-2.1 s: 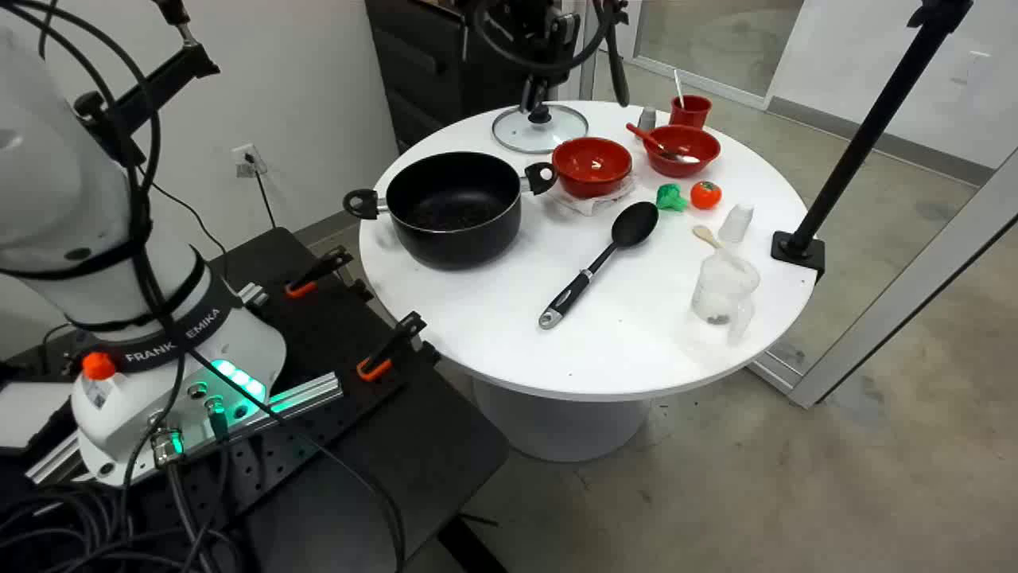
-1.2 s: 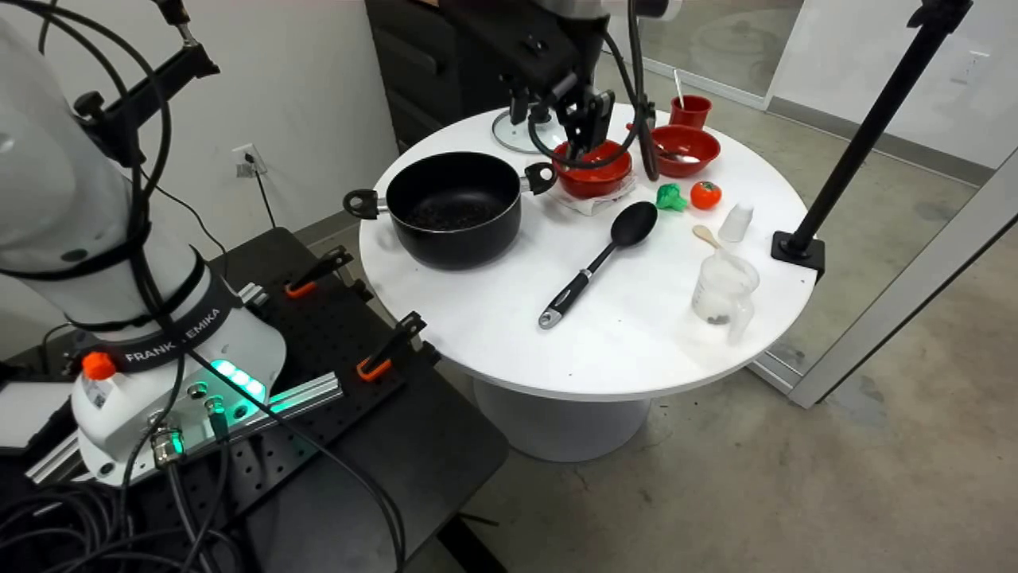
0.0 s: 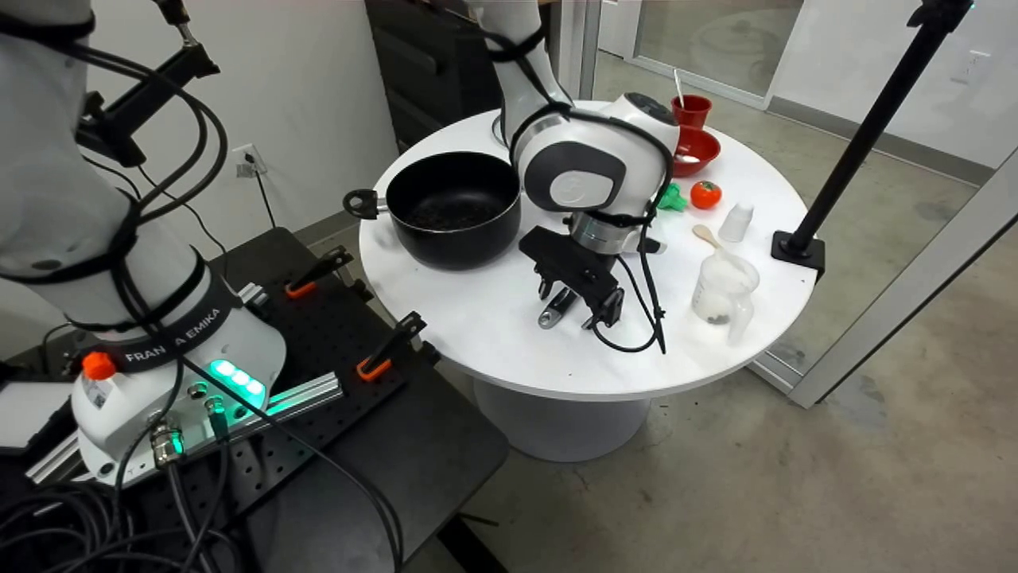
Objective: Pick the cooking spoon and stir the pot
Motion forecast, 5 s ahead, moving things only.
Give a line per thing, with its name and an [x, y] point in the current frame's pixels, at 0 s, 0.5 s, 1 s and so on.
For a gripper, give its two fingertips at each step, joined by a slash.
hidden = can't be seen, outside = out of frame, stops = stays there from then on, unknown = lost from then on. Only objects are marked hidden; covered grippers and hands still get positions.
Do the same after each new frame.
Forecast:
black cooking spoon: [600, 264] [600, 264] [600, 264] [600, 264] [596, 260] [589, 252] [597, 199] [578, 176] [531, 172] [473, 166] [430, 199]
gripper: [584, 330]/[545, 300] [589, 329]/[549, 300] [586, 329]/[547, 300] [569, 325]/[529, 303] [551, 319]/[534, 310] [544, 307]/[530, 297] [547, 247]/[533, 234] [543, 224]/[526, 214] [506, 207]/[487, 200] [451, 202]/[429, 198] [405, 221]/[382, 217]

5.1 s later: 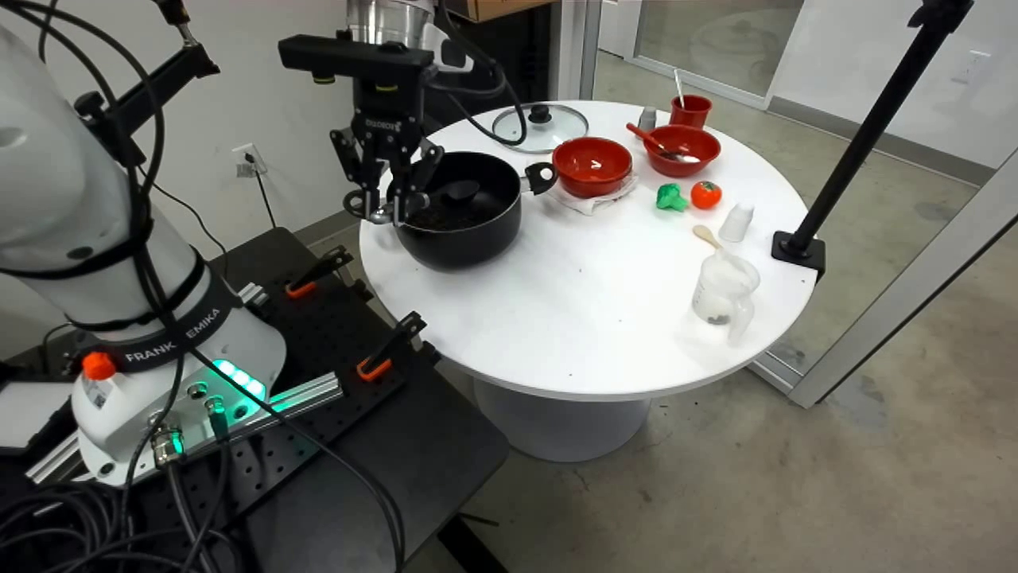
black cooking spoon: [425, 204] [431, 228] [438, 224] [443, 206] [440, 207] [422, 219] [405, 215] [396, 214] [392, 211] [395, 206] [407, 202]
gripper: [402, 224]/[380, 220] [394, 252]/[375, 249] [398, 248]/[381, 246] [403, 217]/[387, 216] [402, 217]/[386, 216] [380, 228]/[365, 228] [357, 217]/[343, 219] [340, 211]/[326, 215] [337, 200]/[323, 204] [339, 190]/[327, 195] [357, 186]/[345, 191]

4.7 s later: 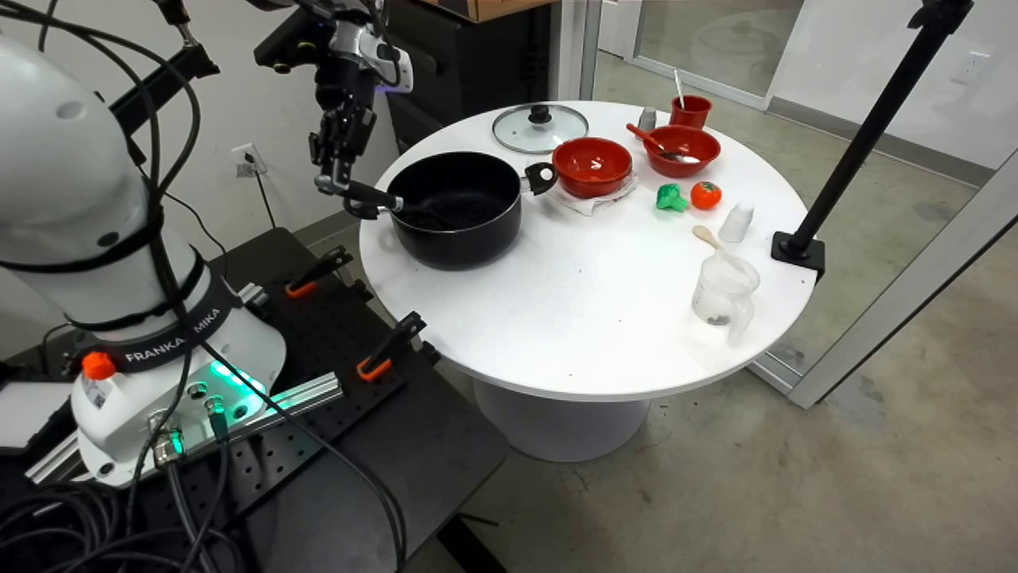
black cooking spoon: [398, 204] [411, 201] [402, 195] [391, 190] [379, 185] [376, 196] [396, 198] [412, 198] [406, 191] [400, 193] [395, 195]
gripper: [344, 188]/[332, 193] [362, 186]/[351, 190] [368, 178]/[357, 183] [352, 167]/[340, 172] [332, 164]/[318, 171] [318, 167]/[304, 174] [342, 177]/[329, 181] [366, 183]/[354, 186] [362, 178]/[349, 181] [352, 172]/[339, 175] [347, 180]/[333, 184]

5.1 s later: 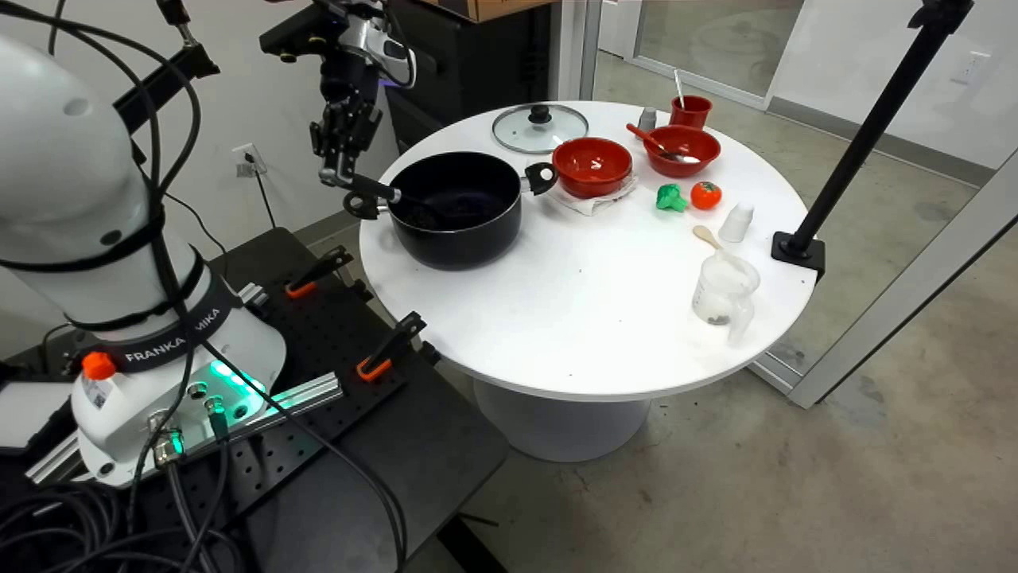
black cooking spoon: [396, 196] [409, 193] [412, 177] [402, 187] [394, 197] [397, 200] [407, 199] [413, 198] [403, 192] [393, 186] [376, 198]
gripper: [347, 182]/[334, 185] [363, 178]/[351, 181] [368, 164]/[355, 167] [358, 173]/[346, 176] [343, 179]/[330, 183] [347, 181]/[335, 185] [366, 187]/[354, 190] [366, 182]/[355, 185] [363, 168]/[352, 172] [349, 169]/[337, 174] [321, 183]/[306, 188]

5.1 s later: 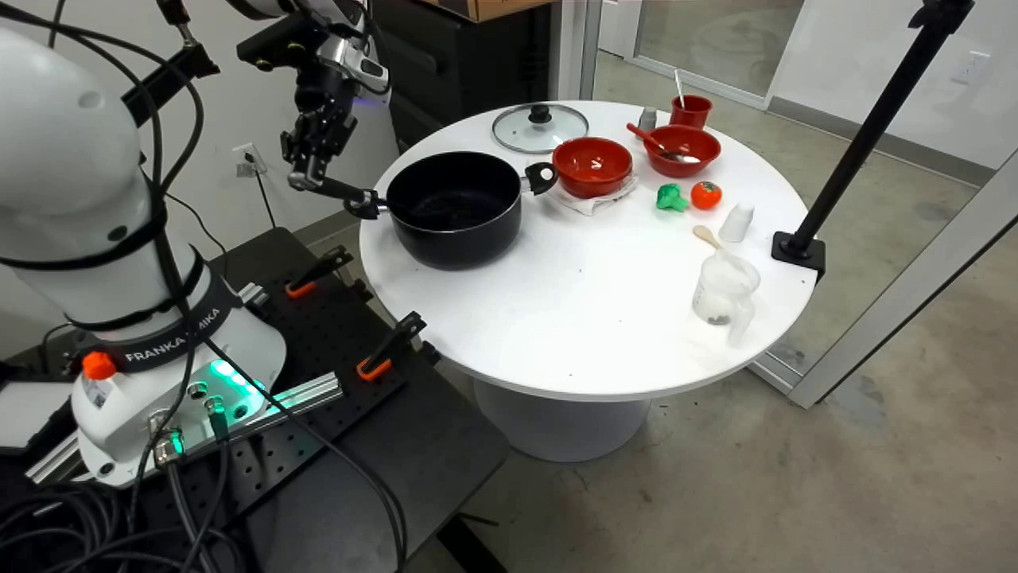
black cooking spoon: [374, 201] [378, 209] [400, 210] [415, 200] [409, 187] [396, 187] [384, 199] [385, 210] [410, 209] [425, 189] [411, 183]
gripper: [317, 184]/[303, 189] [318, 192]/[304, 196] [348, 194]/[335, 197] [367, 183]/[355, 185] [365, 171]/[353, 175] [345, 168]/[332, 172] [321, 185]/[307, 190] [327, 198]/[313, 202] [359, 197]/[347, 199] [380, 173]/[369, 175] [373, 165]/[363, 169]

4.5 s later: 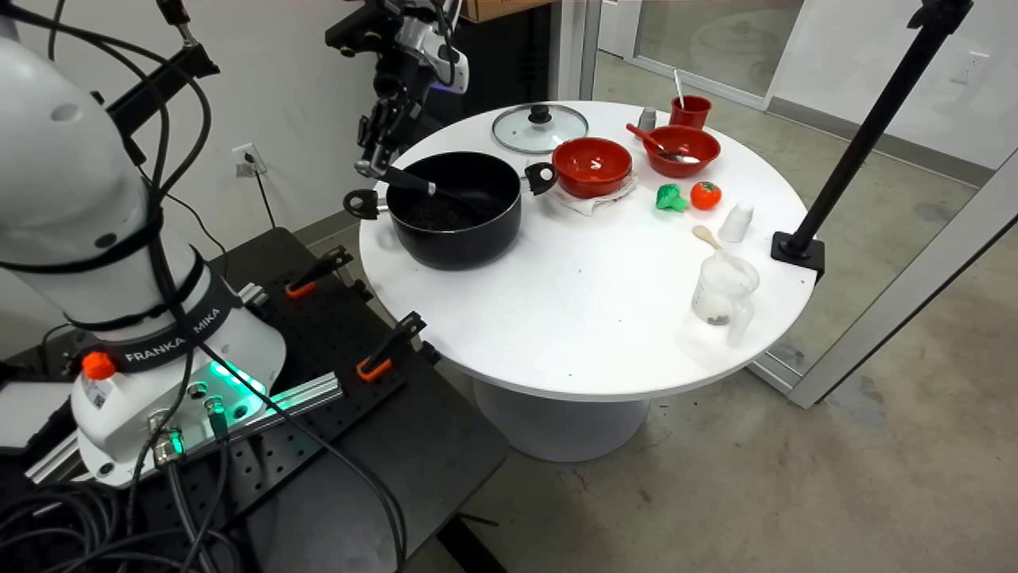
black cooking spoon: [426, 189] [412, 183] [398, 177] [399, 180] [402, 183] [405, 186] [399, 185] [387, 197] [392, 208] [409, 204] [421, 193]
gripper: [380, 174]/[369, 177] [374, 165]/[364, 169] [351, 161]/[340, 166] [334, 180]/[322, 185] [340, 185]/[328, 189] [358, 174]/[346, 177] [351, 173]/[339, 177] [334, 188]/[322, 193] [335, 202]/[323, 206] [357, 197]/[345, 200] [378, 183]/[367, 185]

